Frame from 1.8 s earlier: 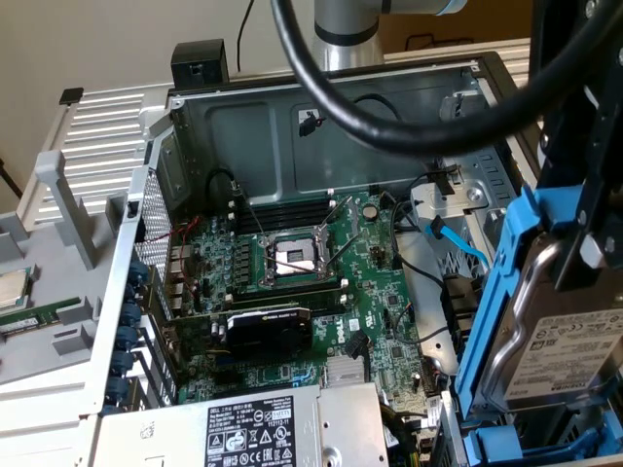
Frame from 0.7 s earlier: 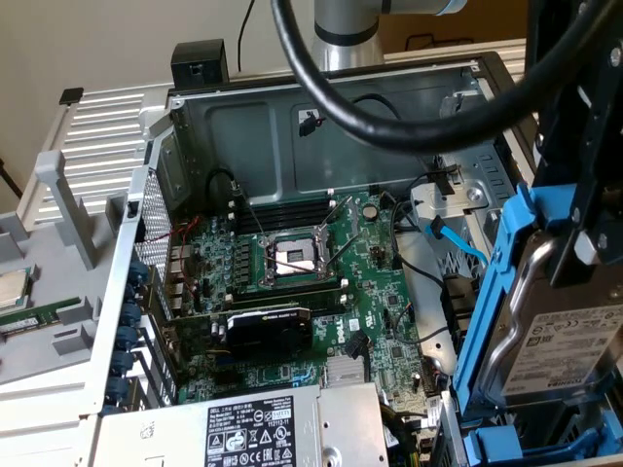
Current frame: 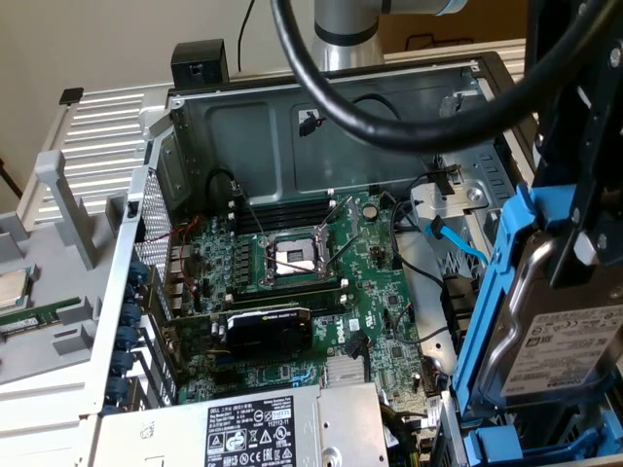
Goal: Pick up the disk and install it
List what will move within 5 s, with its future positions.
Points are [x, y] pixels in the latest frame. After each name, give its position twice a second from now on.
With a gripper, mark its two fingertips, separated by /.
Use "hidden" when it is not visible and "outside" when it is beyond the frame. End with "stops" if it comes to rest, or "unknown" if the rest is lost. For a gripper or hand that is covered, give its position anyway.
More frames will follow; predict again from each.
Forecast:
hard disk in blue caddy: [550, 309] [549, 312] [549, 315] [548, 316] [548, 318] [548, 319] [548, 321] [547, 323] stops
black robot gripper: [569, 282]/[548, 221] [568, 286]/[547, 224] [567, 289]/[546, 228] [566, 291]/[545, 230] [566, 292]/[544, 232] [564, 295]/[544, 234] [563, 297]/[543, 236] [563, 299]/[542, 238] [562, 301]/[541, 239] stops

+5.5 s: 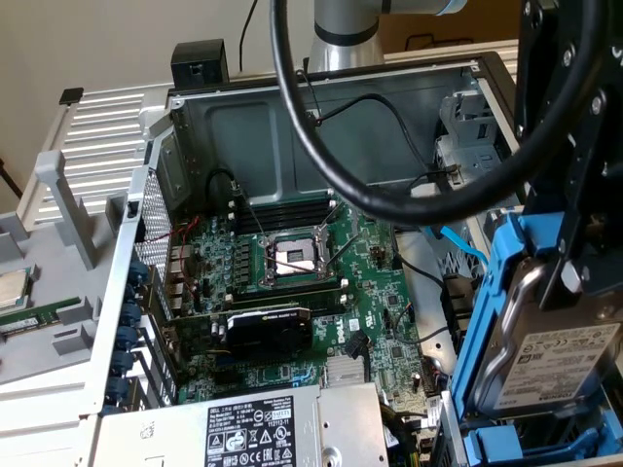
hard disk in blue caddy: [546, 328] [546, 329] [545, 331] [545, 332] [545, 332] [529, 378] [512, 424] stops
black robot gripper: [559, 306]/[538, 246] [558, 308]/[538, 248] [557, 310]/[537, 250] [557, 311]/[536, 251] [557, 311]/[536, 251] [558, 313]/[534, 249] [560, 315]/[533, 247] [564, 314]/[537, 246] [569, 314]/[541, 245] [574, 313]/[544, 244] [578, 312]/[548, 243]

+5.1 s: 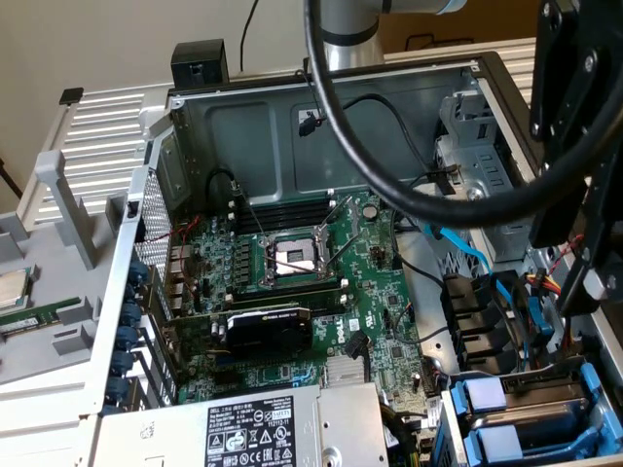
black robot gripper: [579, 312]/[549, 243] [585, 302]/[554, 234] [590, 291]/[559, 225] [596, 280]/[565, 216] [608, 272]/[576, 209] [621, 265]/[588, 201] [621, 264]/[591, 200] [621, 263]/[594, 199] stops

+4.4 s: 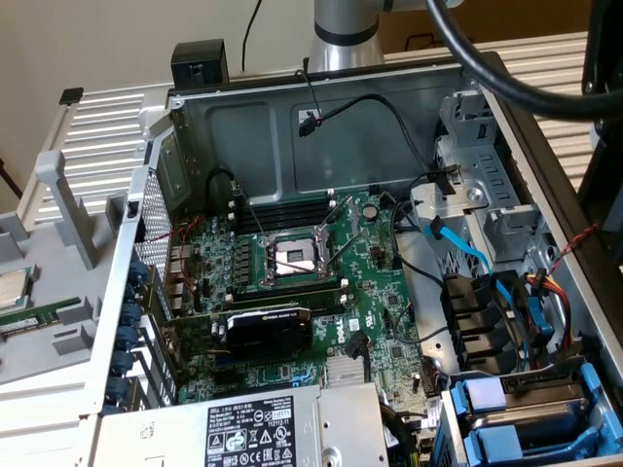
black robot gripper: [621, 264]/[596, 200] [621, 263]/[598, 200] [621, 262]/[599, 200] [621, 261]/[599, 199] [621, 258]/[598, 197] [621, 255]/[597, 195] [621, 253]/[596, 192] [621, 252]/[596, 192] [621, 249]/[597, 196] [621, 250]/[596, 195] [621, 257]/[593, 187]

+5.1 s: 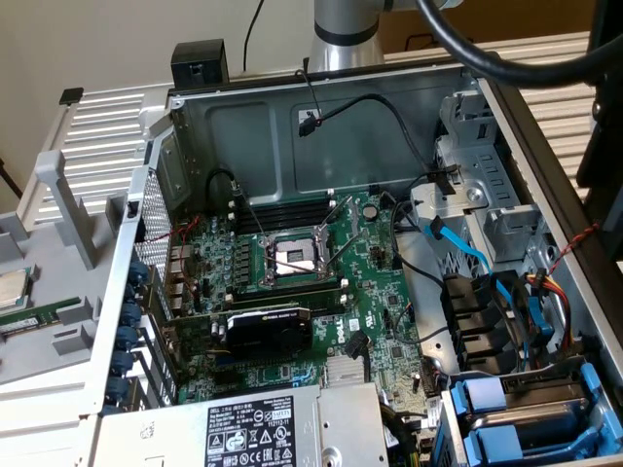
black robot gripper: [621, 259]/[593, 185] [621, 259]/[593, 184] [621, 259]/[593, 183] [621, 259]/[594, 182] [621, 259]/[594, 180] [621, 260]/[595, 178] [621, 261]/[596, 175] [621, 262]/[597, 173] [619, 263]/[595, 174] [613, 264]/[592, 175] [608, 263]/[590, 175]

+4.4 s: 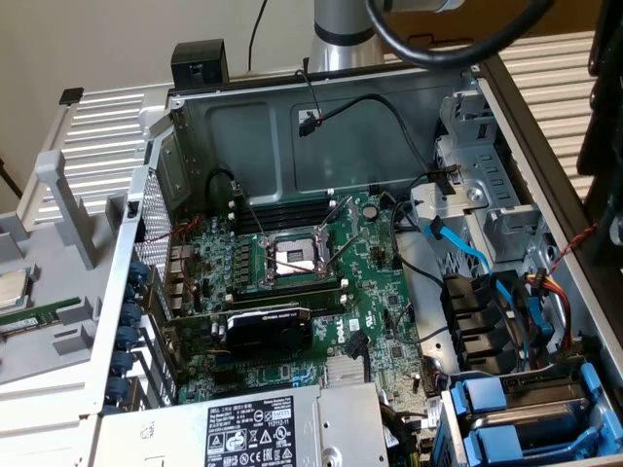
black robot gripper: [614, 265]/[592, 175] [609, 264]/[590, 175] [604, 263]/[588, 175] [599, 262]/[587, 174] [594, 261]/[585, 174] [590, 251]/[583, 169] [590, 246]/[583, 167] [592, 243]/[583, 168] [590, 235]/[582, 166] [584, 236]/[578, 171] [575, 244]/[572, 181]

